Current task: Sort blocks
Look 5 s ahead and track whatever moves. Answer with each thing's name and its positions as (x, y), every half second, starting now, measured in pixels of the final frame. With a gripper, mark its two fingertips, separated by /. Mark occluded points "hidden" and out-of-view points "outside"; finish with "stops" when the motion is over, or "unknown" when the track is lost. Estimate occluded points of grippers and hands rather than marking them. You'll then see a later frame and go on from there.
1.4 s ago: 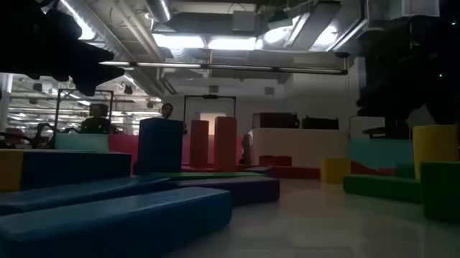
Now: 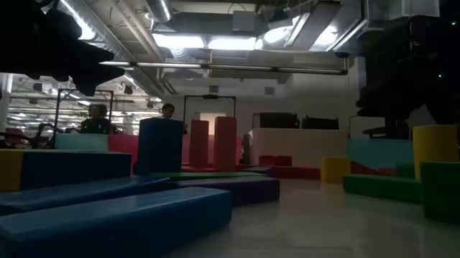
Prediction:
flat red block: (394, 172) (394, 172) (394, 172) (394, 172) (394, 172) (394, 172) (394, 172) (394, 172) (388, 147) (377, 117) (367, 109)
robot's right gripper: (356, 110)/(358, 118) (354, 105)/(355, 113) (361, 79)/(361, 93) (376, 91)/(376, 107) (402, 139)/(407, 148) (411, 163)/(411, 164) (407, 174)/(405, 169) (405, 180)/(404, 178) (395, 154)/(395, 154) (376, 115)/(373, 114) (370, 112)/(364, 108)

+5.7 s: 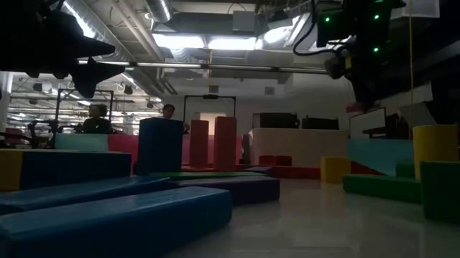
flat blue block: hidden hidden hidden hidden hidden hidden hidden hidden hidden (104, 130) (131, 110)
robot's left gripper: (123, 70)/(114, 53) (123, 71)/(114, 53) (125, 64)/(118, 47) (136, 55)/(130, 39) (98, 116)/(104, 107) (79, 147)/(93, 149) (88, 162)/(105, 165) (93, 165)/(102, 166) (90, 163)/(96, 164) (112, 130)/(118, 127) (133, 107)/(140, 106)
robot's right gripper: (364, 112)/(359, 108) (362, 119)/(359, 115) (354, 120)/(352, 114) (347, 121)/(346, 117) (347, 121)/(346, 117) (347, 121)/(346, 117) (347, 121)/(346, 117) (347, 121)/(346, 117) (345, 122)/(346, 118) (345, 121)/(345, 118) (338, 120)/(339, 118)

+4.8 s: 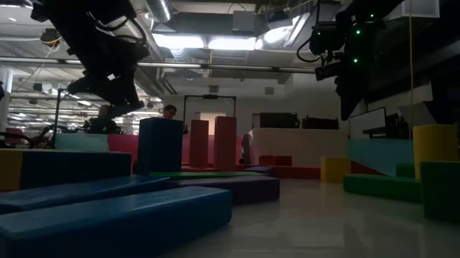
flat blue block: (125, 110) (139, 110) (140, 117) hidden hidden hidden hidden hidden hidden hidden hidden
long red block: (225, 144) (225, 144) (225, 144) (225, 144) (225, 144) (225, 144) (228, 144) (232, 144) (248, 123) (282, 73) (335, 91)
robot's left gripper: (131, 110)/(138, 107) (142, 107)/(150, 106) (143, 114)/(150, 114) (138, 115)/(148, 117) (144, 117)/(155, 117) (147, 117)/(158, 117) (149, 118)/(160, 118) (153, 120)/(163, 119) (162, 109)/(170, 104) (159, 92)/(161, 81) (133, 100)/(133, 88)
robot's right gripper: (343, 121)/(343, 118) (336, 120)/(337, 118) (332, 118)/(331, 116) (320, 103)/(314, 100) (286, 85)/(276, 88) (254, 111)/(244, 113) (228, 132)/(221, 132) (220, 138)/(217, 138) (244, 114)/(242, 114) (279, 69)/(277, 68) (333, 91)/(332, 90)

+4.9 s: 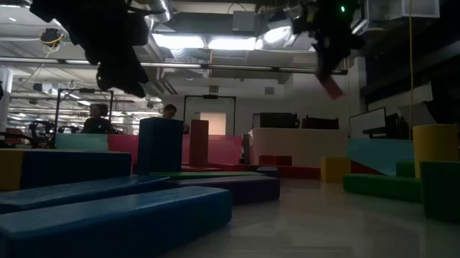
long red block: (328, 85) (362, 119) hidden hidden hidden hidden hidden hidden hidden hidden hidden
robot's left gripper: (142, 97)/(143, 84) (109, 106)/(105, 94) (74, 98)/(60, 79) (10, 127)/outside outside (16, 152)/outside (1, 145)/outside outside/(5, 148) outside/(28, 150) outside/(24, 163) outside/(19, 174)
robot's right gripper: (325, 84)/(323, 83) (355, 122)/(354, 119) (360, 133)/(359, 130) (345, 135)/(345, 130) (342, 136)/(342, 132) stops

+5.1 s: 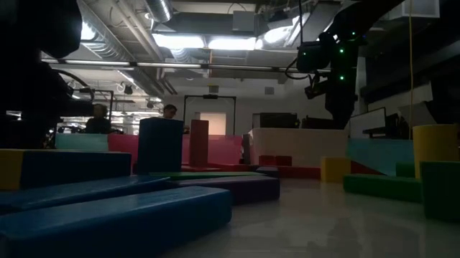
orange block: hidden (68, 112) (104, 82) (102, 94) hidden hidden hidden hidden hidden hidden hidden
green block: (444, 191) (444, 191) (444, 191) (444, 191) (444, 191) (444, 191) (444, 191) (444, 191) (444, 191) (444, 191) (427, 188)
robot's left gripper: (2, 169)/(21, 170) (79, 113)/(91, 108) (103, 78)/(112, 74) (99, 85)/(110, 84) (98, 97)/(110, 98) (93, 101)/(104, 104) (88, 107)/(105, 111) (94, 113)/(109, 116) stops
robot's right gripper: (338, 135)/(340, 132) (338, 135)/(339, 132) (338, 135)/(339, 132) (330, 117)/(332, 114) (328, 88)/(327, 88) (356, 56)/(348, 65) (380, 38)/(362, 55) (445, 109)/(386, 112) outside/(408, 137) outside/(419, 182) outside/(406, 201)

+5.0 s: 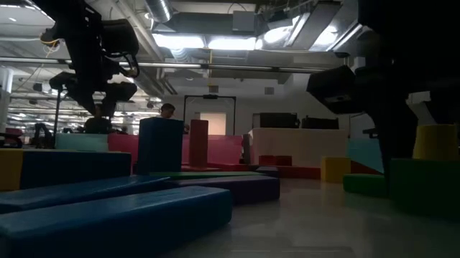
green block: (427, 188) (346, 139) (266, 90) hidden hidden hidden hidden hidden hidden hidden hidden
robot's left gripper: (96, 113)/(112, 116) (104, 119)/(119, 121) (121, 118)/(134, 117) (132, 114)/(145, 112) (138, 112)/(150, 107) (139, 111)/(149, 103) (123, 110)/(127, 95) (60, 102)/(57, 77) (39, 98)/(34, 69) (61, 153)/(56, 144) (60, 175)/(54, 175)
robot's right gripper: outside/(406, 201) (353, 102)/(322, 103) (256, 89)/(246, 85) (225, 95)/(223, 91) (215, 106)/(215, 104) (210, 113)/(213, 110) (211, 102)/(216, 99) (217, 59)/(223, 57) (257, 77)/(261, 76) (267, 84)/(272, 84) (264, 78)/(268, 83)

